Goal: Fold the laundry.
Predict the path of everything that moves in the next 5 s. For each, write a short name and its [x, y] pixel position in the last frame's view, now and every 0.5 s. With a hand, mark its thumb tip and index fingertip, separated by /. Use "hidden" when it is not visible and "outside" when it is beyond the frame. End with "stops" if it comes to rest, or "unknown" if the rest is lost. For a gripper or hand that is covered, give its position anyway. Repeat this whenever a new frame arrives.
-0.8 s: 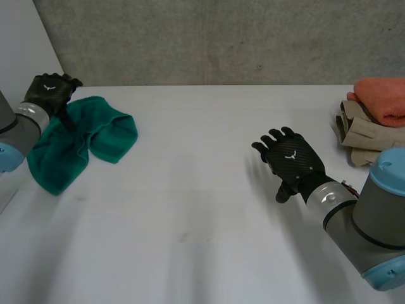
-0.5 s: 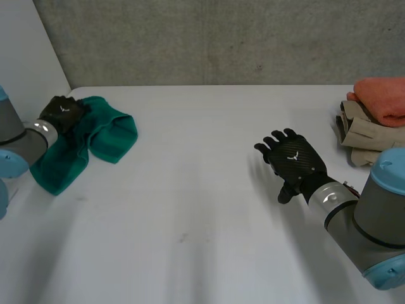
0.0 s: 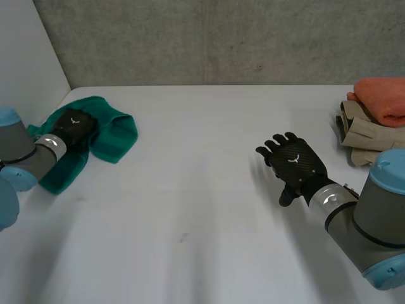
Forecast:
green towel: [77, 141] [85, 135] [184, 160] [201, 187] [196, 186] [187, 201] [188, 203] [189, 205] [196, 172] [212, 88] [237, 184]
left robot hand: [87, 141]/[97, 125] [81, 115]/[85, 101] [218, 144]/[228, 129] [193, 141]/[207, 82] [141, 187]/[154, 154] [119, 182]/[128, 143] [125, 159]/[134, 130] [131, 136]/[140, 116] [127, 108]/[134, 93] [107, 70]/[111, 53] [122, 154]/[127, 143]
right robot hand: [283, 204]/[257, 149] [283, 206]/[256, 153] [305, 193]/[292, 138] [306, 208]/[294, 151] [270, 231]/[257, 199] [206, 281]/[192, 241] [213, 239]/[192, 197] [221, 197]/[193, 153] [240, 151]/[213, 114] [277, 101]/[264, 81] [272, 204]/[259, 150]

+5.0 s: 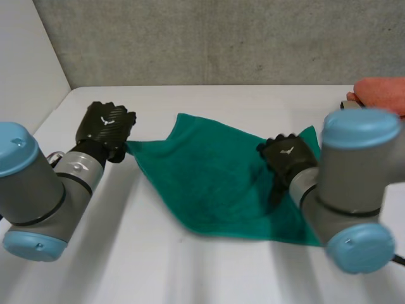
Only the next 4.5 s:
green towel: [237, 184] [247, 182] [244, 177] [232, 115] [220, 53] [216, 104] [219, 154] [226, 177] [212, 114] [190, 9]
left robot hand: [122, 154]/[127, 143] [113, 134]/[116, 123] [112, 137]/[116, 127] outside outside [94, 153]/[95, 143] [91, 151]/[93, 142] [74, 182]/[79, 172] outside outside
right robot hand: [272, 204]/[259, 150] [324, 248]/[305, 202] [318, 248]/[304, 194] outside outside [306, 194]/[296, 182] [317, 202]/[307, 188] [359, 229]/[343, 213] outside outside

